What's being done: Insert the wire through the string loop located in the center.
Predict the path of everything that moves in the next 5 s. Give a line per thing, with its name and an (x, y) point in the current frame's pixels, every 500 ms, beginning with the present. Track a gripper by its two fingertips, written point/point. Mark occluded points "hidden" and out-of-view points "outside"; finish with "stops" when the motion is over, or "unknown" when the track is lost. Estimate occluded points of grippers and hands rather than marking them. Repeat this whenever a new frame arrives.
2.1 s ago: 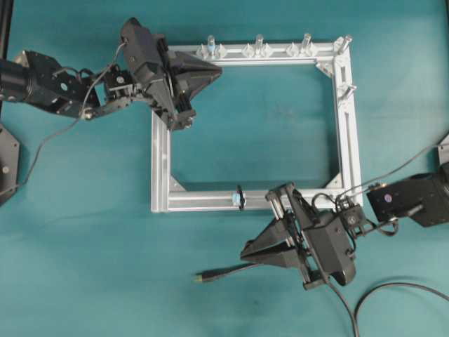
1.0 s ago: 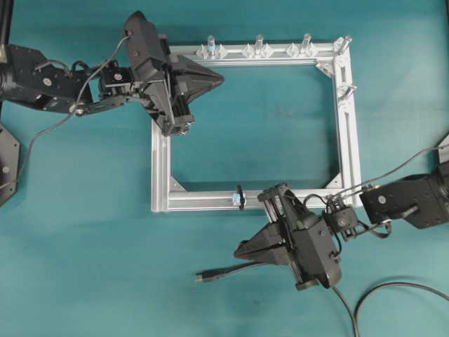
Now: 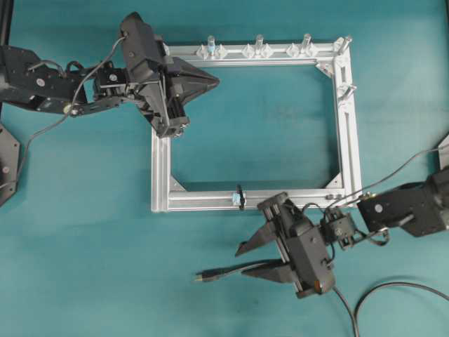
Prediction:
black USB cable: (330, 285) (330, 285) (330, 285) (330, 285) (331, 285) (333, 285) (345, 282) (361, 278) (372, 271) (371, 259) (370, 250)
robot's right gripper: (247, 282)/(236, 257) (240, 290)/(230, 266) (238, 289)/(229, 266) (240, 288)/(230, 265) (239, 278)/(236, 273) (238, 278)/(236, 272) (245, 274)/(243, 268) (272, 262)/(269, 256) (291, 251)/(288, 245) (291, 220)/(289, 214) (292, 199)/(291, 194)

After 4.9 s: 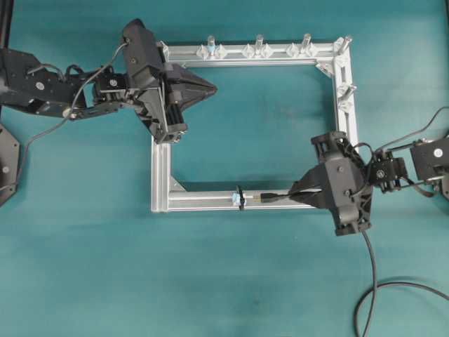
black USB cable: (370, 251) (369, 248) (369, 248) (369, 248) (360, 249) (347, 250) (337, 251) stops
robot's left gripper: (213, 87)/(214, 92) (211, 88)/(213, 93) (211, 89)/(213, 93) (211, 89)/(213, 93) (210, 90)/(211, 94) (209, 96)/(210, 101) (192, 99)/(194, 103) (190, 134)/(191, 139) (188, 174)/(188, 179) (186, 181)/(186, 186) (189, 185)/(189, 191)
robot's right gripper: (292, 200)/(290, 194) (292, 195)/(291, 190) (292, 195)/(291, 189) (292, 195)/(291, 189) (284, 193)/(283, 188) (260, 195)/(259, 190) (241, 197)/(240, 191) stops

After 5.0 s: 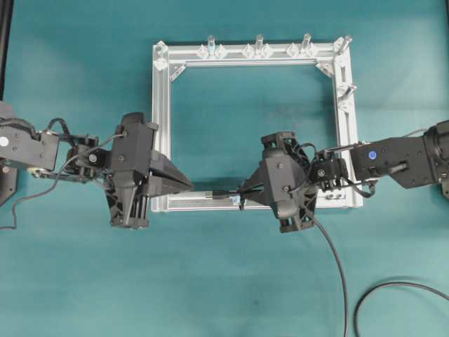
robot's left gripper: (189, 185)/(189, 191) (198, 170)/(193, 214) (195, 170)/(190, 215) (213, 174)/(210, 216) (229, 181)/(226, 221) (226, 189)/(224, 211) (225, 192)/(224, 206) (224, 192)/(223, 207) (224, 192)/(223, 206) (225, 193)/(224, 207) (222, 191)/(221, 204)
robot's right gripper: (241, 197)/(240, 191) (241, 197)/(240, 191) (241, 196)/(240, 190) (241, 196)/(240, 190) (240, 195)/(239, 190) (239, 195)/(239, 189) (239, 195)/(239, 190) (239, 197)/(238, 191) (240, 197)/(239, 191) (245, 208)/(240, 176) (258, 206)/(253, 173)

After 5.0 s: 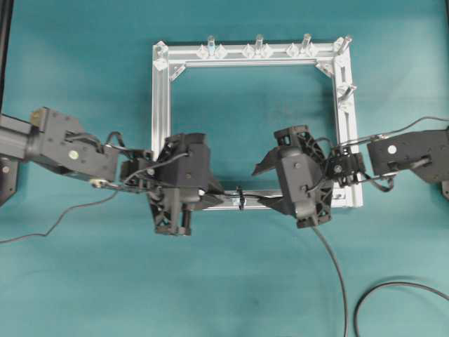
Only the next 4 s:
black USB cable: (330, 252) (316, 256) (301, 260) (290, 263) (285, 264) (282, 265) (281, 265) (286, 263) (293, 262)
robot's left gripper: (221, 191)/(220, 204) (197, 187)/(196, 200) (182, 186)/(180, 199) (159, 184)/(157, 196) (136, 182)/(135, 193) (129, 183)/(128, 194) (129, 185)/(128, 195) (131, 170)/(127, 211) (132, 168)/(128, 209)
robot's right gripper: (258, 206)/(253, 173) (274, 203)/(268, 171) (282, 202)/(277, 170) (287, 202)/(282, 169) stops

